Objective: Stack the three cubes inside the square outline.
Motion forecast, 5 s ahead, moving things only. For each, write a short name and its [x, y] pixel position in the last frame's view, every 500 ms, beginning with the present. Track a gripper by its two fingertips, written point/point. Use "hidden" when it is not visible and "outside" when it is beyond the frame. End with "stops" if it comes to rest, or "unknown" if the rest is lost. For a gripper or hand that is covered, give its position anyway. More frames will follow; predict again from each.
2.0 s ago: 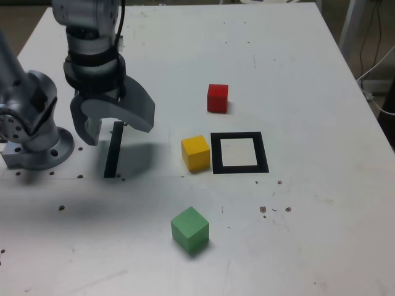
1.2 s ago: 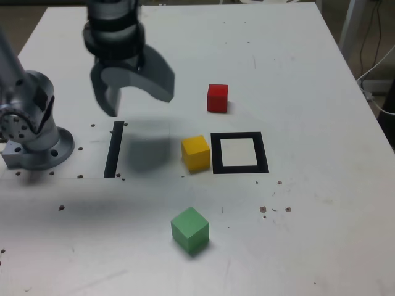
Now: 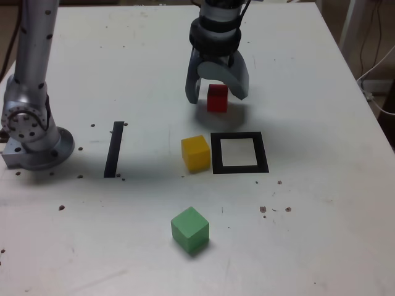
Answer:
red cube: [217, 99] [217, 99] [215, 99] [215, 94] [222, 112] [229, 130] [236, 149] stops
gripper: [239, 105]/[200, 97] [230, 100]/[206, 96] [219, 101]/[208, 99] [219, 96]/[209, 94] [233, 121]/[222, 121] [235, 134]/[225, 133] [239, 150]/[229, 149] [268, 151]/[227, 147] [267, 132]/[212, 128] [216, 123]/[161, 119] [211, 148]/[159, 146]

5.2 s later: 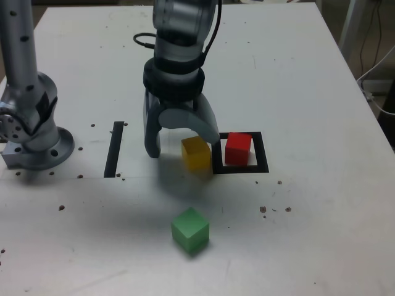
yellow cube: [196, 153] [191, 152] [188, 151] [188, 148] [189, 134] [208, 116] [234, 125] [236, 130] [234, 131] [238, 131] [238, 130]
gripper: [209, 150]/[158, 148] [211, 159]/[168, 158] [195, 158]/[167, 157] [186, 157]/[174, 157] [190, 135]/[179, 135] [226, 119]/[215, 117] [240, 132]/[229, 129] [245, 139]/[227, 135] [257, 141]/[229, 135] [282, 140]/[226, 129] [280, 132]/[223, 122]

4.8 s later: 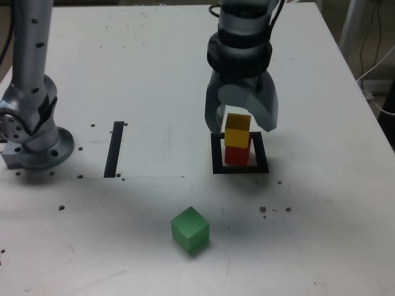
green cube: [190, 229] [190, 229] [190, 229] [190, 229] [190, 229] [192, 230] [199, 223] [198, 188] [211, 114] [225, 96] [235, 100]
gripper: [280, 134]/[223, 124] [252, 137]/[192, 128] [228, 153]/[164, 158] [220, 204]/[157, 218] [214, 229]/[159, 242] [205, 234]/[171, 245] [201, 232]/[187, 238] [196, 198]/[185, 202] [211, 112]/[200, 114] [227, 100]/[216, 100] [237, 102]/[227, 102]

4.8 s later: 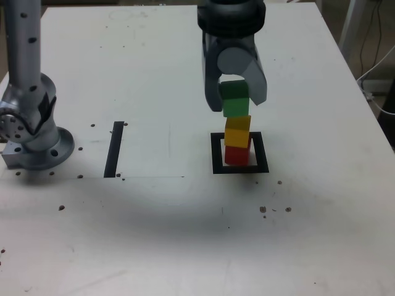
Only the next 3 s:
green cube: [235, 99] [235, 102] [236, 106] [237, 111] stops
gripper: [237, 103]/[226, 103] [235, 107]/[225, 107] [246, 114]/[229, 114] [277, 114]/[224, 113] [274, 103]/[215, 102] [217, 92]/[154, 88] [136, 117]/[78, 105]

